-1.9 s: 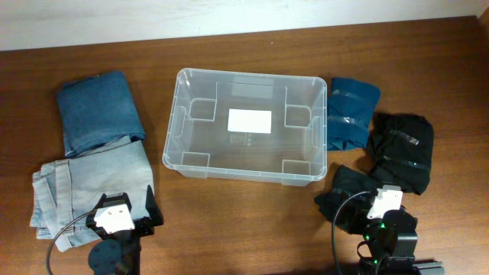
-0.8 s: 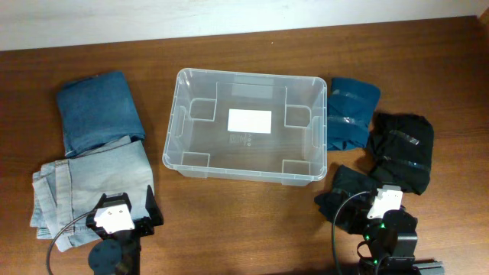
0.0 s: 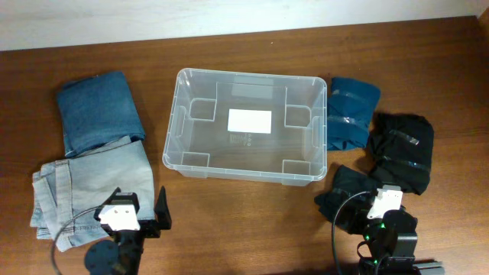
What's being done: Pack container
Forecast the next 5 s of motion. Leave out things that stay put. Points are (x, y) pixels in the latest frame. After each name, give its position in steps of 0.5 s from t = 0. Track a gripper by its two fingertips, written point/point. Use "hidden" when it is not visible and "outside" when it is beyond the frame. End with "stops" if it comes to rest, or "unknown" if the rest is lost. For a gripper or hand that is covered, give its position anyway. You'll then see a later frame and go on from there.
light blue folded jeans: (96, 192) (96, 192) (96, 192) (96, 192) (96, 192) (96, 192) (96, 192) (99, 191) (100, 187) (89, 182) (79, 180)
left gripper: (118, 187)/(163, 186) (86, 103)/(130, 118) (29, 138)/(57, 153) (23, 179)/(36, 183) (32, 200)/(38, 196) (39, 204)/(45, 199) (46, 208)/(52, 202) (53, 207)/(60, 201) (56, 202)/(61, 197) (43, 179)/(47, 173) (35, 170)/(39, 166)

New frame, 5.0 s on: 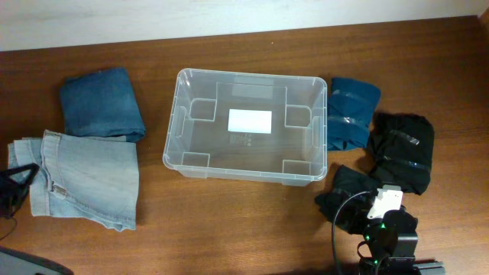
light blue folded jeans: (79, 180) (84, 190) (97, 195) (105, 195) (106, 196) (106, 196) (115, 190) (93, 163) (70, 136) (93, 60) (86, 50)
left gripper: (35, 170)/(39, 166) (40, 190)/(44, 186) (55, 213)/(58, 207) (68, 215)/(68, 205) (63, 213)/(66, 203) (57, 212)/(62, 202) (76, 209)/(80, 204) (46, 159)/(50, 154) (17, 109)/(21, 104) (60, 49)/(64, 43) (58, 9)/(62, 3)

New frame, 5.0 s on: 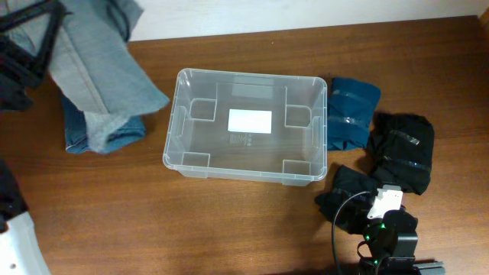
light blue folded jeans: (86, 50) (152, 63) (218, 75) (247, 98) (236, 119) (228, 127) (227, 129) (225, 130) (236, 131) (244, 134) (248, 136)
left gripper: (58, 9)/(62, 3) (132, 26)/(136, 20) (206, 42)/(211, 37) (235, 65)/(238, 60) (223, 83)/(226, 79) (213, 93)/(216, 89) (204, 97)/(208, 93) (199, 101)/(203, 97) (257, 119)/(268, 123) (264, 103)/(280, 112) (215, 72)/(234, 79)

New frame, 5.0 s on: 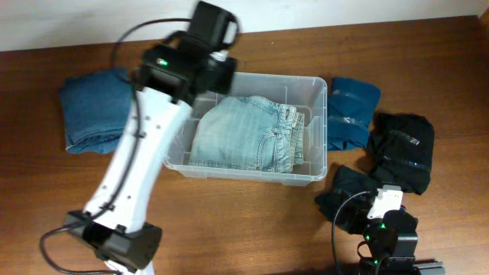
dark blue folded jeans: (102, 111) (102, 111) (102, 111) (103, 110) (106, 115) (155, 113) (204, 110) (221, 113) (218, 118) stops
left gripper: (215, 72)/(234, 79) (58, 55)/(70, 81) (49, 147)/(63, 117) (77, 141)/(89, 125) (79, 136)/(85, 133) (133, 127)/(138, 123) (187, 118)/(192, 114) (174, 103)/(181, 110) (115, 84)/(127, 110) (149, 85)/(156, 113) (198, 110)/(206, 122)

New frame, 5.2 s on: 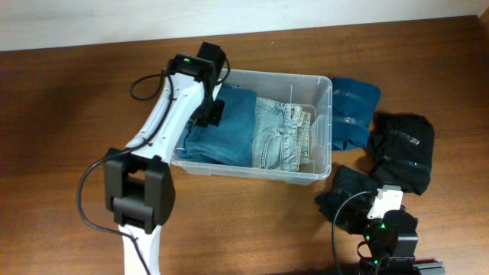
light blue folded jeans: (254, 134) (253, 134) (248, 134) (244, 134) stops
dark blue folded jeans: (219, 123) (217, 123) (213, 123) (209, 123) stops
clear plastic bin: (251, 124) (249, 124) (244, 124) (239, 125) stops
large black taped clothing bundle: (402, 153) (402, 153) (402, 153) (402, 153) (402, 153) (402, 153) (402, 153) (400, 153) (410, 141) (336, 105) (288, 110)
left gripper: (205, 124)/(216, 127) (182, 119)/(195, 126) (120, 100)/(137, 120) (59, 82)/(79, 115) stops
right gripper: (356, 191)/(400, 191) (351, 189)/(394, 188) (337, 184)/(380, 180) (323, 179)/(365, 173) (326, 153)/(372, 139) (391, 122)/(388, 101) (442, 169)/(430, 137) (422, 159)/(419, 142) (431, 142)/(430, 134) (357, 110)/(357, 102) (304, 111)/(304, 102)

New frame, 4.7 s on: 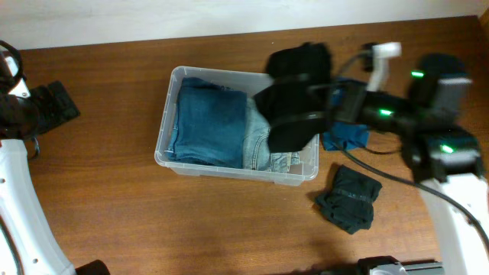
large black taped clothing bundle: (295, 97) (283, 119) (276, 134) (275, 135) stops
blue taped clothing bundle: (350, 114) (350, 114) (350, 114) (350, 114) (349, 114) (345, 120) (317, 106) (277, 90) (255, 125) stops
right gripper: (316, 102)/(317, 93) (296, 116)/(295, 108) (320, 119)/(314, 106) (397, 118)/(379, 93) (380, 129)/(364, 108) (356, 124)/(351, 115) (327, 111)/(326, 106) (289, 100)/(288, 94) (270, 122)/(269, 114) (302, 126)/(305, 106) (364, 179)/(361, 160)

